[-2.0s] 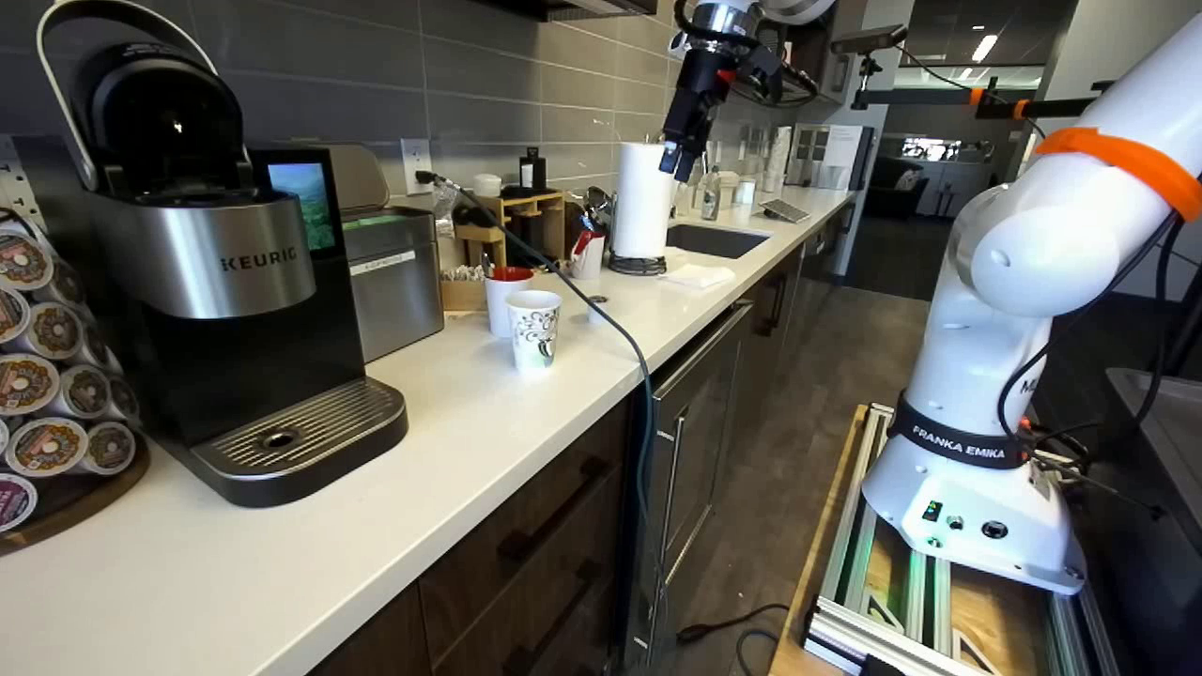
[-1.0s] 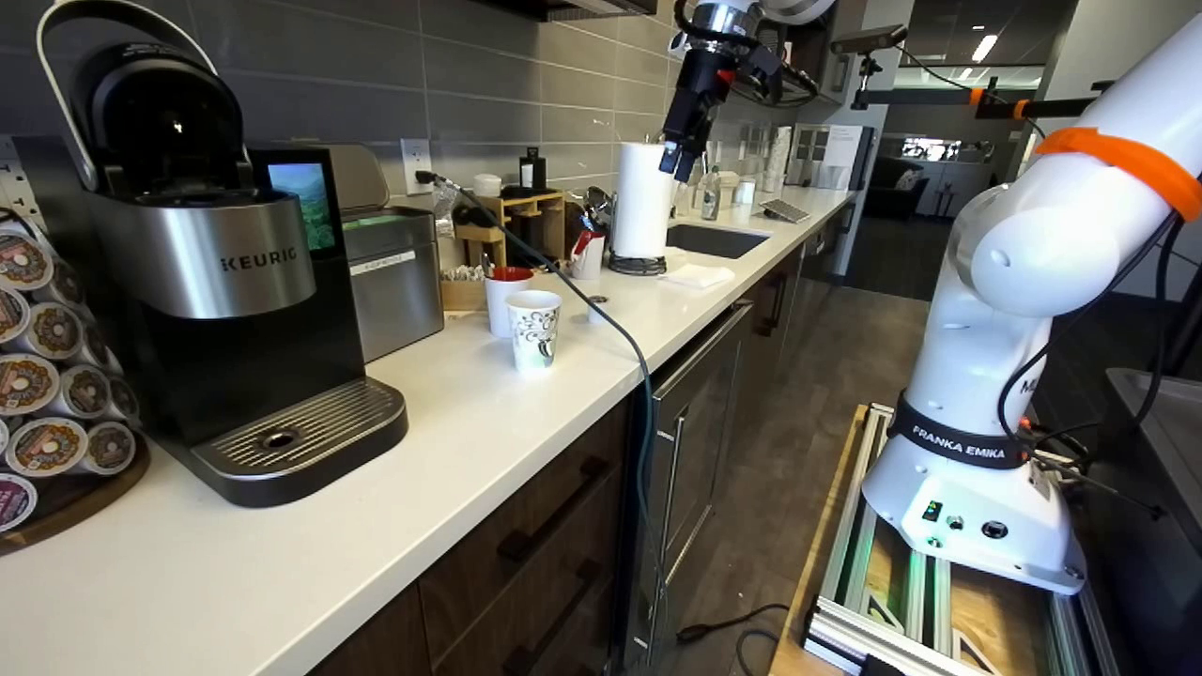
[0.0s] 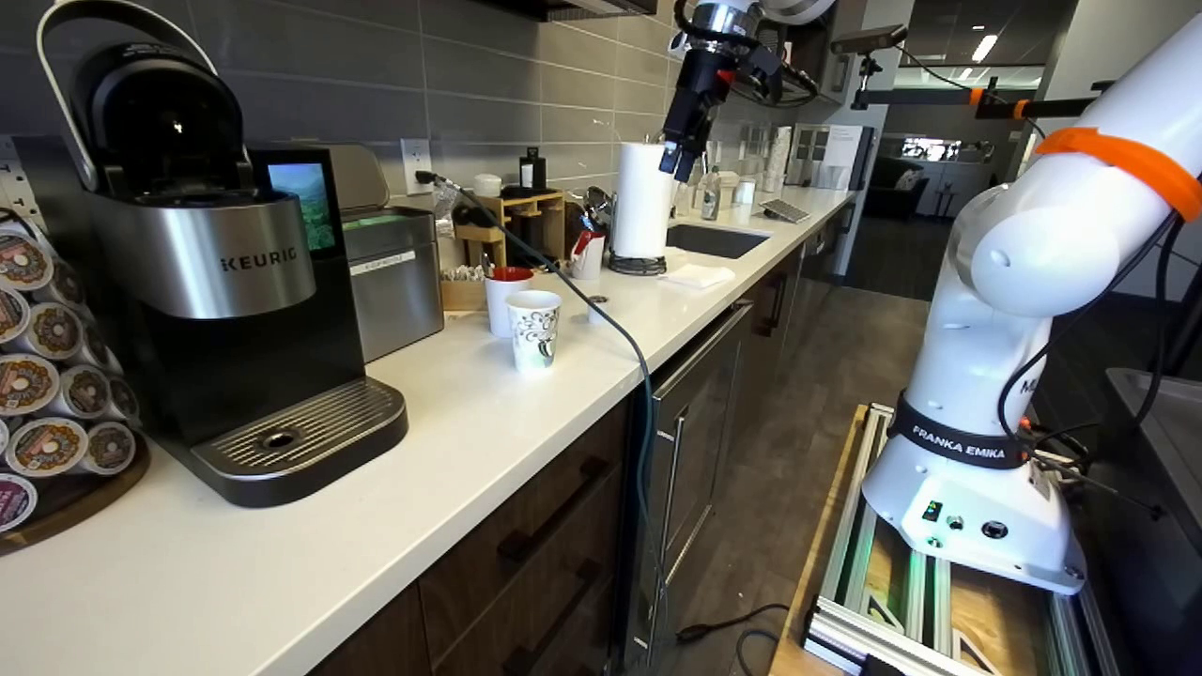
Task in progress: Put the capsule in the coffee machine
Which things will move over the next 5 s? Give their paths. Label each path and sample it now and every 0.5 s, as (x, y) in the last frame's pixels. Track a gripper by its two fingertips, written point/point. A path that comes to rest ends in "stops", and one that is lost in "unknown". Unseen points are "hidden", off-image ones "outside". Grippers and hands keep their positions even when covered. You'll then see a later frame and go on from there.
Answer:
gripper: (680, 182)/(667, 175) (680, 182)/(667, 175) (673, 178)/(655, 172) (647, 198)/(621, 205) (648, 227)/(622, 237) (644, 235)/(617, 247) (629, 255)/(603, 270) (612, 275)/(588, 289) (611, 288)/(587, 301) (613, 297)/(592, 308) (606, 300)/(591, 308)

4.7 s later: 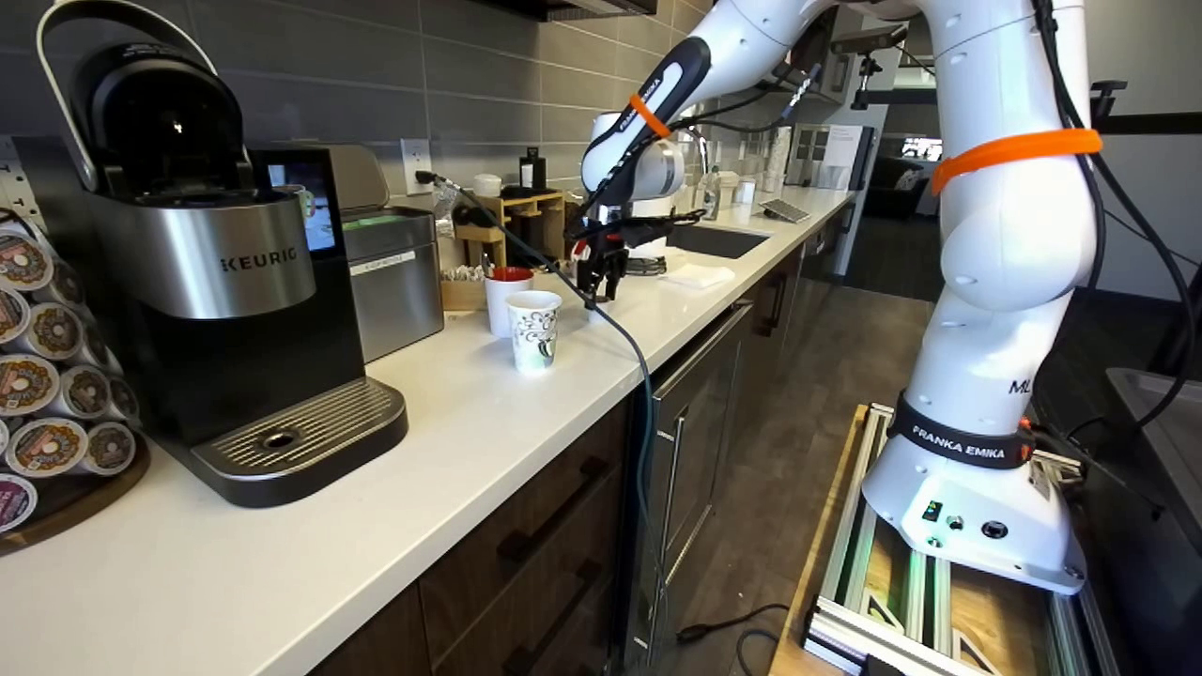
white coffee capsule: (597, 310) (595, 308) (597, 272) (585, 216) (540, 182) (494, 150) (447, 118) (362, 103) (276, 88) (261, 104) (223, 120)
gripper: (609, 299)/(591, 309) (604, 299)/(590, 306) (605, 263)/(592, 271) (593, 201)/(586, 211) (528, 148)/(532, 161) (489, 125)/(501, 138) (443, 98)/(455, 113) (354, 73)/(369, 90) (264, 58)/(274, 77) (265, 77)/(260, 94) (235, 91)/(210, 106)

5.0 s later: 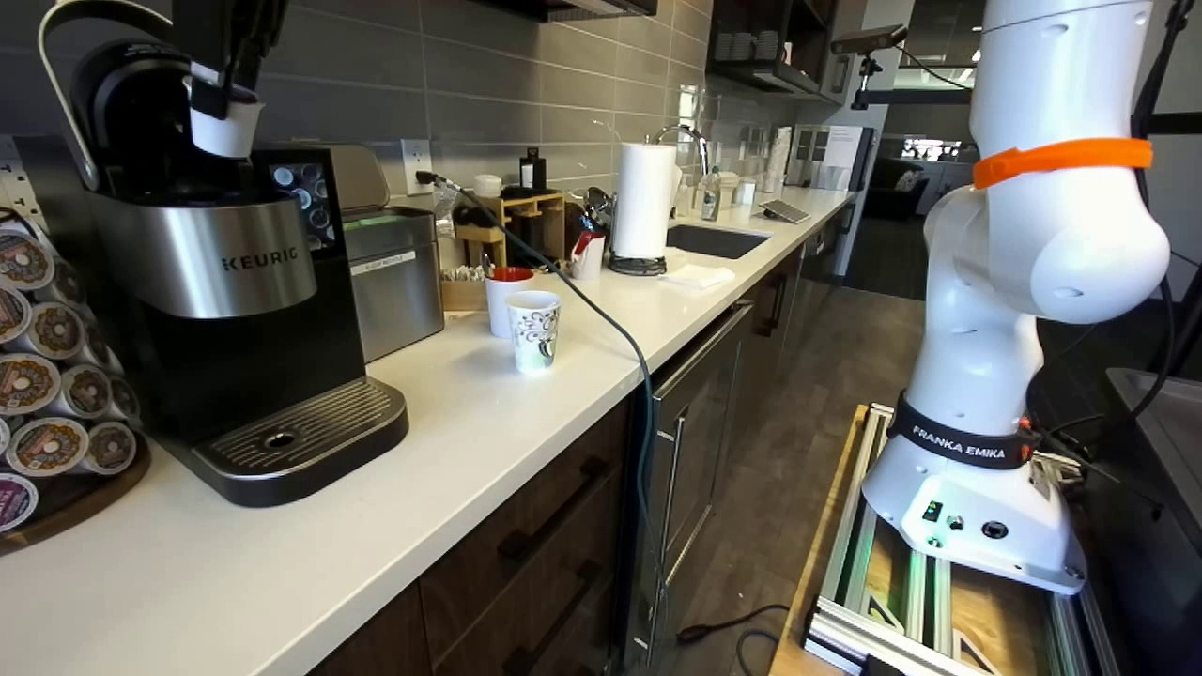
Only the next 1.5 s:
white coffee capsule: (223, 120) (222, 154) (216, 166) (220, 191)
gripper: (235, 91)/(210, 106) (236, 127)/(206, 145) (234, 142)/(203, 160) (235, 136)/(189, 162)

